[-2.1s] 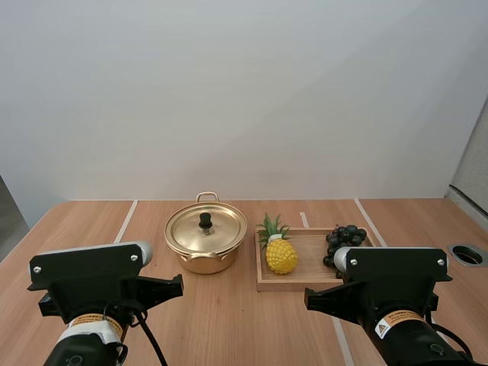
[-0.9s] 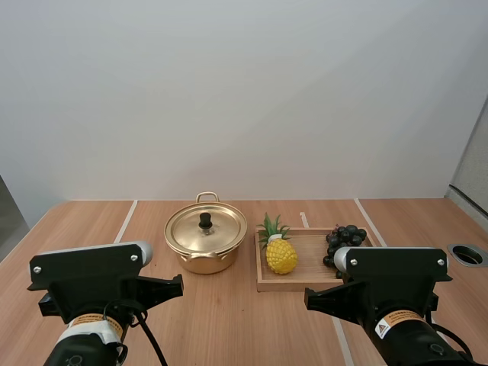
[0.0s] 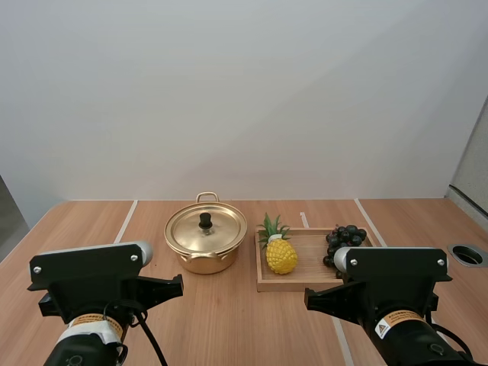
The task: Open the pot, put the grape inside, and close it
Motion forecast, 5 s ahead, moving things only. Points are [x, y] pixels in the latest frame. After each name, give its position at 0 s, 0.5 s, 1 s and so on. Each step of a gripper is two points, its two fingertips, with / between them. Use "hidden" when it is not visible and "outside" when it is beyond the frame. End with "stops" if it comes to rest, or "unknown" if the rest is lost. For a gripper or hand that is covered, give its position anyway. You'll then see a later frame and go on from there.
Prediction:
robot's left gripper: [129, 262]/[129, 262] [122, 217]/[122, 217] [59, 116]/[59, 116] [23, 44]/[23, 44] [116, 77]/[116, 77] [181, 114]/[181, 114] [174, 124]/[213, 140] [190, 178]/[220, 194] [192, 202]/[218, 219] [195, 205]/[219, 220] [195, 207]/[219, 222]
robot's right gripper: [348, 273]/[348, 273] [352, 254]/[352, 254] [406, 124]/[406, 124] [419, 79]/[419, 79] [385, 68]/[385, 68] [382, 85]/[382, 85] [352, 118]/[401, 109] [347, 121]/[397, 113] [346, 122]/[395, 114] stops

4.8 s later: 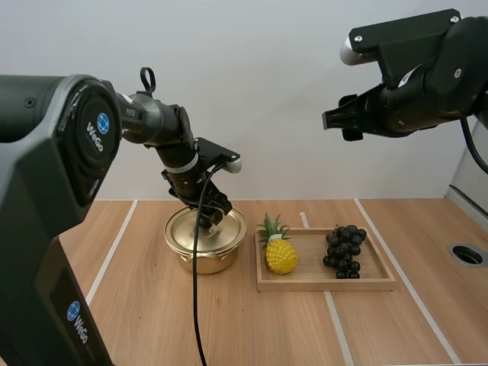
robot's left gripper: [195, 206]/[219, 221] [195, 208]/[219, 223] [203, 218]/[214, 224] [200, 175]/[210, 181] outside outside outside outside outside outside outside
robot's right gripper: [345, 123]/[394, 116] [344, 123]/[393, 116] [344, 123]/[393, 116] [344, 123]/[393, 116] [343, 137]/[392, 130] [326, 181]/[369, 180] [326, 212]/[364, 218] [326, 231]/[361, 236] [324, 245]/[357, 251] stops

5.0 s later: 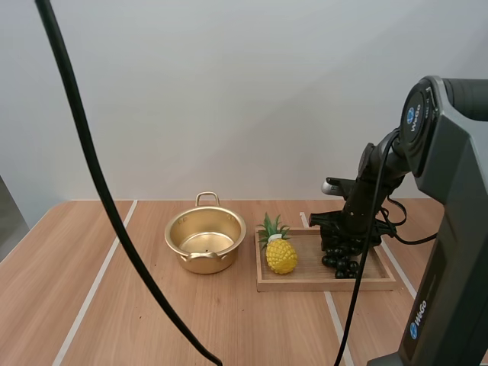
bunch of dark grapes: [343, 251] [343, 251] [345, 232] [340, 160] [278, 105] [208, 130] [197, 186] [206, 223] [205, 230] [203, 235] [202, 236]
robot's right gripper: [324, 248]/[357, 253] [327, 250]/[354, 253] [332, 228]/[354, 231] [332, 151]/[355, 151] [264, 88]/[286, 86] [189, 127]/[208, 123] [185, 183]/[201, 178] [198, 224]/[213, 217] [200, 239]/[215, 233] [195, 249]/[210, 242] [191, 256]/[216, 244]

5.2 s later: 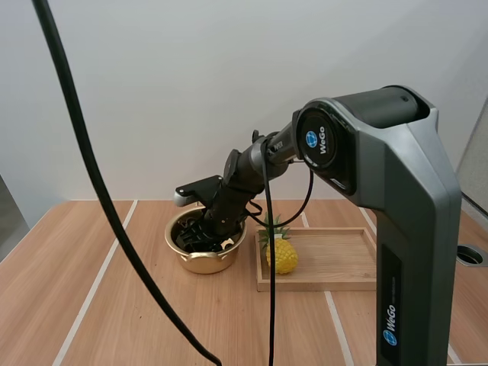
gold pot lid with black knob: hidden hidden hidden hidden [148, 11] [159, 54] [177, 127] [195, 200] [201, 220] [203, 225] [205, 226]
robot's left gripper: outside outside outside outside outside [172, 77]/[188, 84] [189, 155]/[201, 161] [196, 199]/[207, 204] [200, 210]/[210, 215] [204, 214]/[214, 218] [204, 214]/[214, 219]
robot's right gripper: [190, 255]/[217, 243] [188, 198]/[217, 186] [240, 103]/[279, 95] [325, 35]/[374, 30] [386, 9]/[386, 9] [393, 7]/[393, 7] outside outside outside stops

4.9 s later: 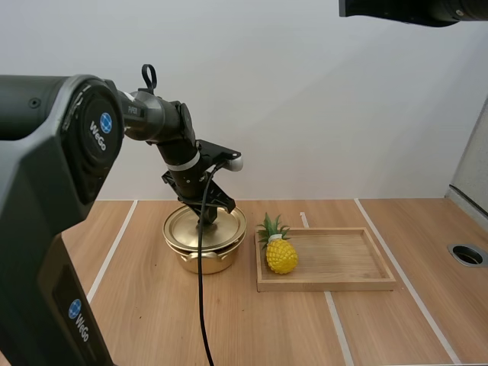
robot's left gripper: [204, 214]/[214, 219] [205, 217]/[215, 221] [205, 218]/[214, 222] [199, 216]/[225, 228] [188, 108]/[221, 124] outside outside [14, 26]/[14, 26] [109, 151]/[109, 151] [144, 251]/[145, 251] [140, 262]/[140, 262]
robot's right gripper: outside outside outside outside outside outside outside [449, 45]/[449, 45] [387, 143]/[387, 143] [353, 259]/[353, 259] [352, 272]/[352, 272]

